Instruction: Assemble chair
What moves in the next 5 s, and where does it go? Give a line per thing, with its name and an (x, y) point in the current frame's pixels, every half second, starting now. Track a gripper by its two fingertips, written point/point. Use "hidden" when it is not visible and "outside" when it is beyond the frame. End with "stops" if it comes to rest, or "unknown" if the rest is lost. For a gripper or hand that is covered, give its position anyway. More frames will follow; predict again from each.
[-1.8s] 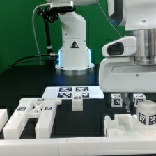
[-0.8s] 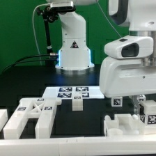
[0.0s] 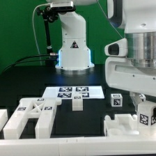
white chair leg: (147, 119) (147, 120) (147, 120) (148, 120) (150, 119) (150, 120) (148, 120) (147, 120) (146, 120) (144, 120) (144, 120)
white chair seat: (129, 128) (129, 128) (129, 128) (129, 127) (129, 126) (129, 127) (129, 127) (129, 127) (127, 125) (127, 126) (127, 126)
gripper: (144, 112)/(155, 116) (144, 112)/outside (138, 113)/outside (137, 115)/outside (143, 115)/outside (143, 114)/outside (144, 113)/(155, 117) (146, 113)/(153, 117) (148, 113)/(149, 118) (147, 111)/(150, 121) (143, 91)/(150, 98)

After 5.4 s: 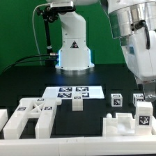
gripper: (143, 92)/(150, 99) (120, 88)/(135, 93) (123, 90)/(147, 92) (95, 93)/(123, 91) (90, 97)/(118, 94) (73, 98)/(98, 96) (74, 98)/(98, 94) (69, 97)/(91, 94) (66, 98)/(89, 95) (67, 98)/(89, 96) (68, 99)/(90, 99)

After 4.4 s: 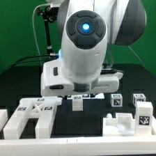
white chair leg: (78, 101) (78, 101) (78, 101) (79, 101) (80, 101) (85, 87) (98, 76) (102, 77) (109, 81) (109, 89) (111, 99)
gripper: (67, 98)/(89, 96) (67, 99)/(90, 98) (69, 101)/(90, 101) (74, 101)/(84, 101) (76, 99)/(86, 99) (80, 84)/(91, 83) (92, 73)/(104, 72) (92, 74)/(105, 73) (106, 74)/(120, 73) (97, 82)/(111, 82) (103, 93)/(117, 93)

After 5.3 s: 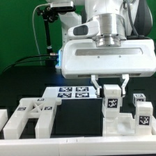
white chair leg: (112, 106) (111, 111) (111, 116) (109, 117) (109, 117) (109, 117) (109, 117) (111, 118) (111, 118) (111, 117) (114, 119)
gripper: (104, 97)/(118, 97) (104, 104)/(117, 104) (103, 109)/(117, 109) (102, 109)/(118, 109) (95, 109)/(125, 109) (95, 101)/(126, 100) (93, 104)/(124, 102) (98, 107)/(128, 105) (106, 106)/(120, 106) (108, 105)/(120, 108) (116, 108)/(123, 112)

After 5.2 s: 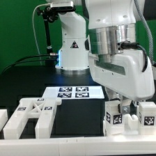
gripper: (116, 108)/(123, 112) (103, 109)/(133, 111) (98, 112)/(130, 110) (104, 112)/(123, 111) (108, 111)/(121, 113) (115, 110)/(119, 115) (110, 108)/(134, 115) (103, 111)/(133, 114) (94, 114)/(125, 114) (103, 113)/(116, 114) (109, 112)/(117, 116)

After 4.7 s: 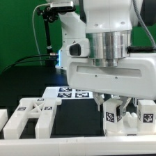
white chair leg: (113, 118) (115, 119) (115, 120) (115, 120) (116, 120) (115, 120) (115, 120) (114, 120) (112, 119) stops
gripper: (106, 112)/(118, 115) (111, 113)/(116, 117) (112, 113)/(117, 117) (106, 111)/(131, 115) (102, 114)/(133, 115) (110, 114)/(123, 116) (113, 114)/(121, 117) (116, 113)/(117, 117) (115, 113)/(114, 117) (116, 95)/(118, 102) (116, 95)/(118, 102)

